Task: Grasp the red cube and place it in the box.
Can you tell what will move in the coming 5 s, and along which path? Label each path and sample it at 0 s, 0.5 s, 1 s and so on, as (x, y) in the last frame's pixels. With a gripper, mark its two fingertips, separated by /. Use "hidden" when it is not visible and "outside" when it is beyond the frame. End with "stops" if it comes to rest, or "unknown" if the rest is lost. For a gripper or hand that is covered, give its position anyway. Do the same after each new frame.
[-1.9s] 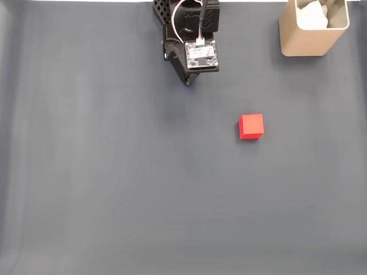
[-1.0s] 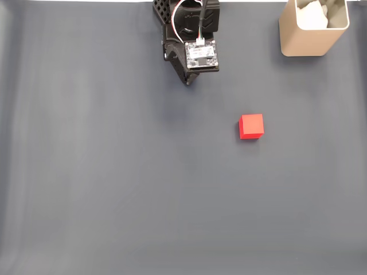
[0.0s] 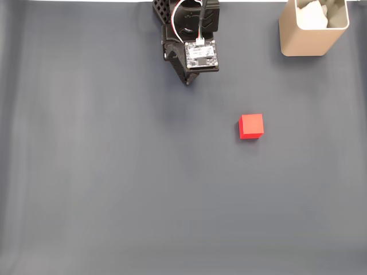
black robot gripper: (186, 84)/(189, 84) (187, 84)/(189, 84) (187, 85)/(189, 85) (188, 87)/(191, 87) (193, 92)/(197, 92) (201, 93)/(206, 94) (223, 81)/(234, 80) (245, 89)/(274, 82) (243, 109)/(276, 100) (241, 126)/(277, 116) (235, 131)/(274, 122)

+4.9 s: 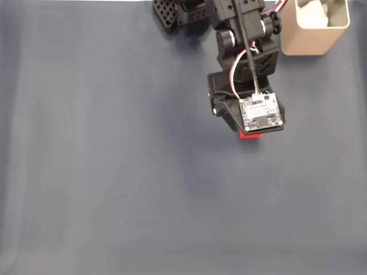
black robot gripper: (236, 131)/(275, 122) (234, 129)/(273, 121) (234, 130)/(273, 122) (236, 133)/(274, 124) (237, 133)/(275, 124) (239, 131)/(276, 121) (240, 129)/(277, 119) (241, 128)/(274, 119) (242, 128)/(268, 121) (243, 129)/(267, 123) (244, 129)/(265, 124)

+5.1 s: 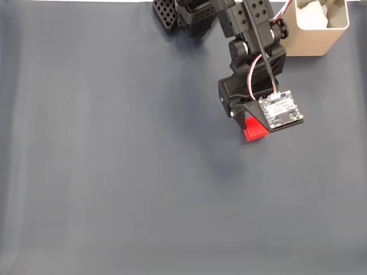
red cube: (256, 128) (274, 103) (311, 49) (319, 32) (326, 14) (332, 0) (335, 1) (337, 2) (325, 11) (313, 21) (306, 27)
black robot gripper: (244, 129)/(265, 123) (262, 107)/(283, 95) (303, 54)/(322, 37) outside outside outside outside outside outside outside outside

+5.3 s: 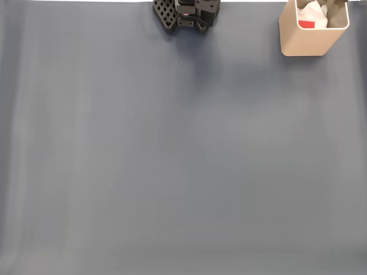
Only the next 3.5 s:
black robot gripper: outside (303, 70)/(308, 65) (243, 87)/(249, 85) (184, 104)/(189, 104) (179, 98)/(184, 99) (179, 94)/(183, 96) (181, 84)/(184, 85) (184, 84)/(186, 84)

